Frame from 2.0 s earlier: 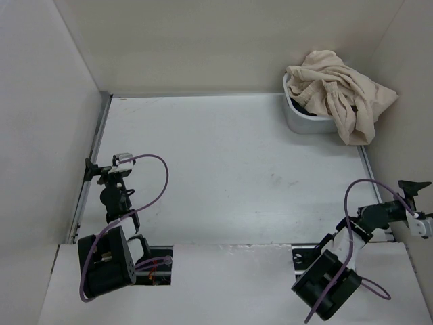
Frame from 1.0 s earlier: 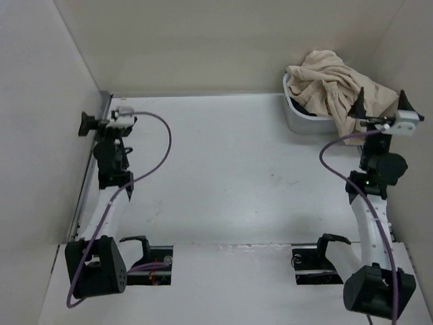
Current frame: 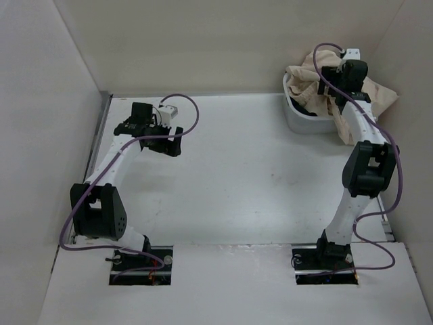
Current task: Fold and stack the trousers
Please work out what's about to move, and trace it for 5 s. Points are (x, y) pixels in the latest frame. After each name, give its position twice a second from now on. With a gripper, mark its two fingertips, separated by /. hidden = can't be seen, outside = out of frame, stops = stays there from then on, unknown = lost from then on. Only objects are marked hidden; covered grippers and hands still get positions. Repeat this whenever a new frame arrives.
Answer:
beige trousers: (340, 91) (340, 91) (259, 76) (189, 142) (204, 199) (204, 199) (204, 199) (202, 186) (235, 151) (238, 157) (237, 158)
robot's left gripper: (160, 145)/(181, 152) (157, 146)/(178, 152) (129, 139)/(153, 139) (87, 132)/(112, 123) (98, 129)/(124, 128) (146, 169)/(162, 188) (159, 184)/(169, 208) (170, 183)/(178, 209) (182, 197)/(181, 224) (162, 178)/(167, 201) (159, 202)/(161, 210)
robot's right gripper: (323, 85)/(346, 86) (336, 88)/(336, 88) (208, 45)/(208, 45) (212, 42)/(212, 42) (261, 115)/(267, 116) (281, 150)/(300, 159) (275, 156)/(288, 165) (266, 140)/(266, 140) (311, 95)/(311, 95) (313, 109)/(313, 109) (316, 116)/(316, 116)

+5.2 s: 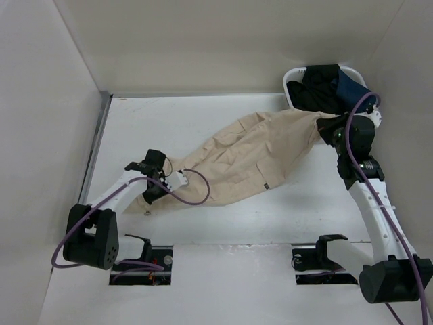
beige trousers: (237, 158) (228, 160) (227, 162) (225, 160) (224, 160) (222, 158) (219, 151) (223, 152) (225, 156) (225, 156) (221, 155)
robot's left gripper: (152, 198)/(153, 200) (122, 111)/(132, 121) (109, 171)/(120, 191) (100, 169)/(113, 179) (112, 171)/(123, 176) (105, 163)/(106, 163) (83, 143)/(86, 144) (99, 117)/(109, 116) (104, 127)/(119, 127) (107, 145)/(121, 144) (117, 145)/(119, 145)
robot's right gripper: (320, 119)/(320, 119) (318, 126)/(318, 126) (314, 130)/(314, 130) (307, 132)/(307, 132) (309, 133)/(309, 133) (325, 131)/(325, 131) (344, 135)/(344, 135) (335, 140)/(335, 140) (326, 146)/(326, 146) (322, 149)/(322, 149) (324, 149)/(324, 149)

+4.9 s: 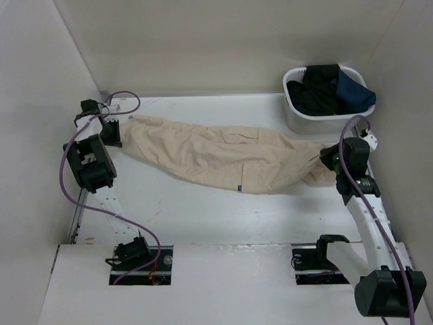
beige trousers: (225, 156) (206, 151) (216, 159) (215, 159) (216, 159) (217, 169) (219, 183) (218, 189) (218, 190) (217, 190) (214, 189)
robot's left gripper: (120, 145)/(122, 145) (70, 126)/(72, 126) (103, 148)/(112, 149) (93, 154)/(109, 155) (102, 167)/(113, 167) (93, 165)/(95, 165) (86, 219)/(88, 219) (68, 219)/(83, 223) (83, 129)/(103, 133) (124, 136)/(138, 138) (96, 150)/(111, 155)
robot's right gripper: (323, 150)/(323, 150) (333, 145)/(333, 145) (329, 151)/(329, 151) (328, 153)/(328, 153) (326, 157)/(326, 157) (336, 166)/(336, 166) (339, 206)/(339, 208) (362, 187)/(367, 201) (329, 167)/(337, 181) (326, 170)/(334, 184) (326, 155)/(334, 166)

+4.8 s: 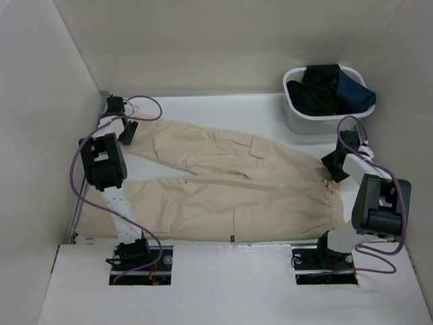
beige trousers: (216, 188) (210, 190) (210, 190) (210, 189) (207, 182) (212, 176) (213, 181) (225, 185) (226, 191) stops
robot's left gripper: (111, 139)/(125, 144) (99, 138)/(117, 144) (103, 133)/(119, 131) (118, 132)/(121, 132) (116, 115)/(118, 116) (109, 107)/(112, 108) (81, 161)/(85, 161) (98, 188)/(101, 189) (93, 208)/(96, 209) (98, 200)/(112, 216) (103, 189)/(115, 201)
robot's right gripper: (326, 165)/(334, 177) (324, 140)/(335, 151) (319, 157)/(335, 167) (319, 168)/(322, 170) (337, 132)/(337, 132) (340, 139)/(340, 139) (351, 139)/(351, 139) (358, 149)/(358, 149) (354, 176)/(354, 184) (341, 153)/(350, 174) (315, 174)/(322, 195)

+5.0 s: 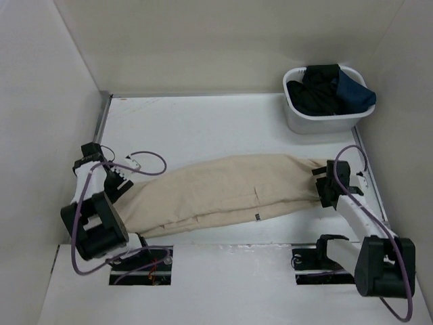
beige trousers: (224, 192) (218, 181) (218, 169) (218, 169) (217, 168) (217, 167) (217, 167) (218, 167) (219, 167) (219, 167) (225, 173)
robot's left gripper: (103, 189)/(115, 201) (112, 171)/(113, 173) (100, 130)/(114, 140) (121, 175)/(131, 179) (124, 177)/(125, 178) (109, 151)/(112, 152) (95, 139)/(108, 148) (110, 176)/(118, 188) (111, 175)/(116, 181) (102, 165)/(103, 167) (105, 201)/(106, 203)
robot's right gripper: (315, 174)/(321, 195) (318, 172)/(319, 179) (319, 167)/(321, 176) (319, 166)/(321, 176) (321, 167)/(323, 173) (318, 169)/(320, 175) (328, 153)/(338, 172) (330, 167)/(337, 188) (329, 168)/(333, 178) (337, 165)/(337, 165) (339, 168)/(345, 182)

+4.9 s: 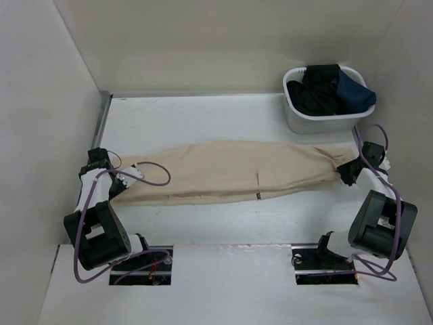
beige trousers: (225, 173) (225, 174) (225, 174) (226, 175) (225, 176) (221, 179) (223, 178) (223, 178) (231, 178) (246, 177) (260, 177)
robot's left gripper: (105, 199)/(106, 200) (89, 182)/(98, 196) (97, 163)/(107, 176) (114, 151)/(127, 160) (131, 153)/(142, 161) (131, 151)/(143, 160) (138, 132)/(151, 143) (222, 153)/(228, 168) (218, 162)/(225, 175) (192, 150)/(202, 162) (170, 147)/(182, 157)
robot's right gripper: (339, 170)/(341, 175) (337, 161)/(345, 181) (335, 170)/(336, 170) (352, 132)/(353, 132) (255, 161)/(256, 160) (205, 189)/(225, 179) (285, 147)/(302, 155) (286, 172)/(297, 183) (302, 166)/(302, 166) (290, 136)/(290, 136) (224, 168)/(232, 165)

